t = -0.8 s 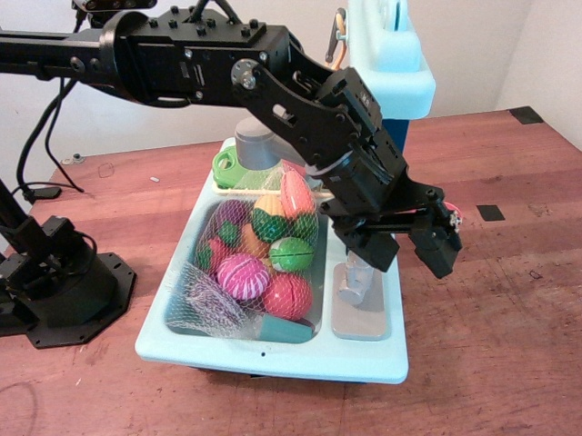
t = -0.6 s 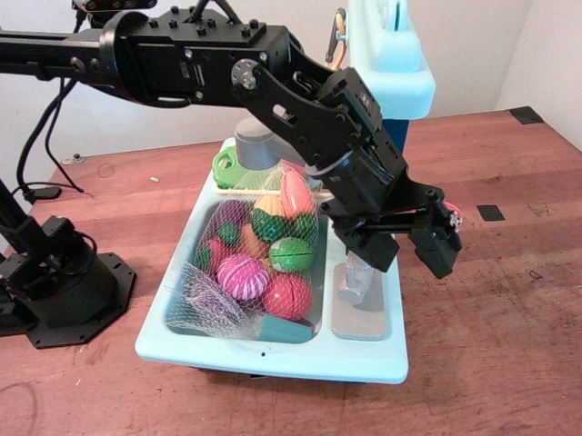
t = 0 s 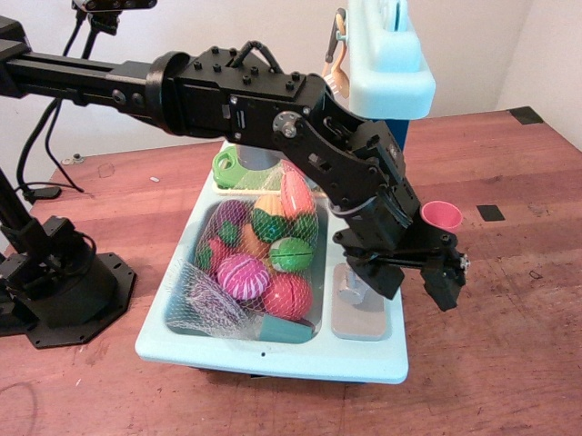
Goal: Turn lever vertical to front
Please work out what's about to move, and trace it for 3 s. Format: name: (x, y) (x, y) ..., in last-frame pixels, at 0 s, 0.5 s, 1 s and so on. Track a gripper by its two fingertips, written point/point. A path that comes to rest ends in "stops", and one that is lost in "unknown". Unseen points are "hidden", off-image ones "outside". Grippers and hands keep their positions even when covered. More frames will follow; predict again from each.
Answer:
gray faucet lever: (350, 279) hidden hidden hidden hidden hidden (327, 285)
black robot gripper: (391, 298)/(447, 309) (361, 302)/(411, 313) (338, 303)/(383, 311) (332, 304)/(373, 309) (293, 306)/(330, 311) (243, 308)/(278, 314) (193, 310)/(225, 316)

